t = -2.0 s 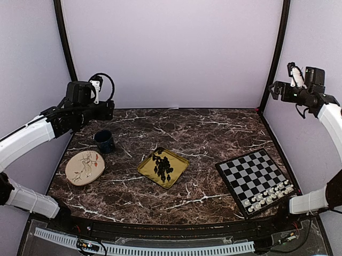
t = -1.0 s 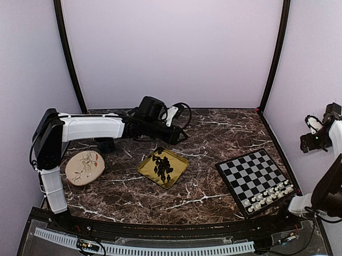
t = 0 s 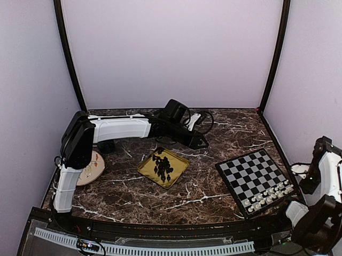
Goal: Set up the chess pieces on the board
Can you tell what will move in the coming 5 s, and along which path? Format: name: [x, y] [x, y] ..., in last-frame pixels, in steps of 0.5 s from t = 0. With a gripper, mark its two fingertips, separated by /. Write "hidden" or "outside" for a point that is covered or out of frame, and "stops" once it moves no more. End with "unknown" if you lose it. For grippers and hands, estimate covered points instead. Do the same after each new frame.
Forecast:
chessboard with white pieces: [255, 180] [255, 180] [255, 180] [253, 179] [247, 176] [240, 171] [231, 167] [224, 162] [222, 162] [223, 162] [225, 164]
robot's left gripper: [201, 143]/[208, 146] [201, 144]/[208, 146] [201, 144]/[208, 147] [201, 145]/[207, 148] [198, 149]/[205, 151] [194, 154]/[201, 157] [193, 156]/[199, 158] [188, 156]/[195, 159] [187, 144]/[187, 144] [192, 153]/[192, 153] [195, 160]/[196, 160]
robot's right gripper: [305, 193]/[310, 186] [297, 199]/[299, 197] [294, 200]/[295, 199] [294, 196]/[295, 195] [288, 185]/[289, 184] [281, 176]/[282, 175] [269, 161]/[270, 160] [256, 148]/[257, 147] [264, 151]/[267, 149] [257, 155]/[258, 155] [254, 152]/[255, 152]

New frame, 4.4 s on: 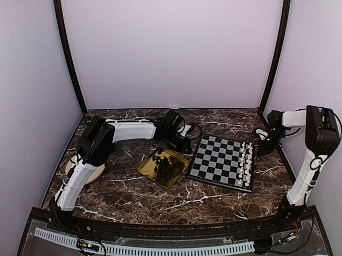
gold square tray: [163, 167] [163, 168] [162, 169] [162, 169] [162, 169] [162, 169] [162, 169] [162, 169] [160, 170] [152, 173] [147, 175]
black chess piece: [165, 161] [164, 161] [164, 161] [164, 162] [164, 162] [164, 162] [164, 162] [164, 162] [161, 162] [152, 165] [148, 167]
black chess piece: [163, 167] [163, 168] [162, 169] [162, 169] [162, 169] [162, 169] [162, 169] [162, 169] [160, 170] [151, 173] [148, 174]
black chess piece: [160, 164] [160, 165] [159, 165] [159, 165] [159, 165] [159, 165] [159, 165] [159, 165] [157, 166] [148, 169] [144, 171]
robot's left gripper: [191, 153]/[191, 153] [196, 159]/[196, 159] [193, 162]/[193, 162] [190, 146]/[191, 146] [154, 123]/[172, 133] [128, 130]/[148, 139] [127, 153]/[135, 155] [134, 164]/[141, 166] [133, 167]/[137, 168] [122, 175]/[125, 176] [116, 168]/[126, 172]
robot's right gripper: [258, 156]/[259, 155] [255, 153]/[256, 152] [251, 150]/[252, 150] [264, 132]/[268, 131] [237, 110]/[248, 104] [235, 114]/[248, 107] [247, 122]/[259, 116] [245, 129]/[253, 122] [245, 129]/[253, 123] [244, 131]/[252, 125] [244, 131]/[252, 125]

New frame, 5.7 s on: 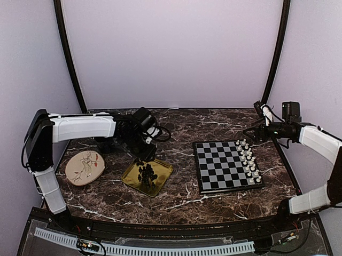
black chess piece: [148, 167] [148, 167] [148, 167] [148, 166] [149, 164] [170, 157] [190, 154] [199, 161] [203, 163] stops
robot's left gripper: [146, 155]/[153, 159] [147, 160]/[152, 163] [145, 163]/[150, 167] [146, 165]/[150, 167] [149, 161]/[151, 163] [157, 158]/[159, 160] [191, 150]/[192, 152] [200, 157]/[202, 159] [203, 163]/[204, 165] stops

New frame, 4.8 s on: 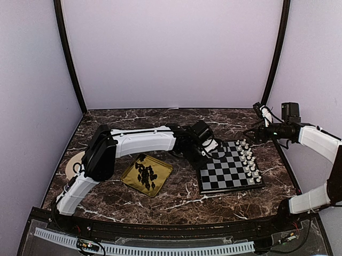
robot's left gripper: [202, 163]/[205, 167] [202, 164]/[204, 167] [203, 164]/[205, 167] [203, 164]/[205, 167] [199, 157]/[205, 165] [159, 132]/[175, 151] [125, 139]/[144, 153] [133, 144]/[141, 150] [145, 159]/[150, 163] [145, 165]/[149, 169] [147, 167]/[151, 172]

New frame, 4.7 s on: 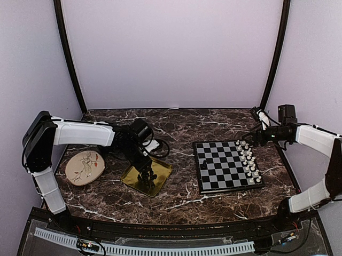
black chess piece: [148, 174] [148, 174] [148, 174] [148, 174] [148, 174] [169, 163] [189, 155] [196, 157] [199, 159] [202, 159] [202, 160]
robot's left gripper: [145, 165]/[150, 170] [147, 168]/[150, 172] [146, 168]/[149, 171] [146, 169]/[148, 173] [146, 171]/[148, 173] [167, 156]/[169, 158] [188, 152]/[189, 154] [194, 156]/[196, 157] [198, 157]/[199, 159] [200, 156]/[202, 159] [199, 156]/[202, 160]

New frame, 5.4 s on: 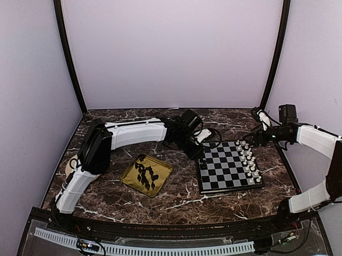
black chess piece: [144, 171] [144, 171] [144, 171] [144, 171] [144, 171] [144, 171] [144, 171] [144, 171] [148, 165] [153, 158] [177, 139]
robot's left gripper: [201, 156]/[203, 158] [202, 156]/[203, 158] [200, 156]/[204, 160] [186, 141]/[191, 146] [143, 161]/[147, 164] [139, 162]/[144, 166] [142, 165]/[146, 168] [142, 167]/[145, 169] [144, 167]/[146, 168] [153, 156]/[154, 157] [178, 137]/[180, 138]

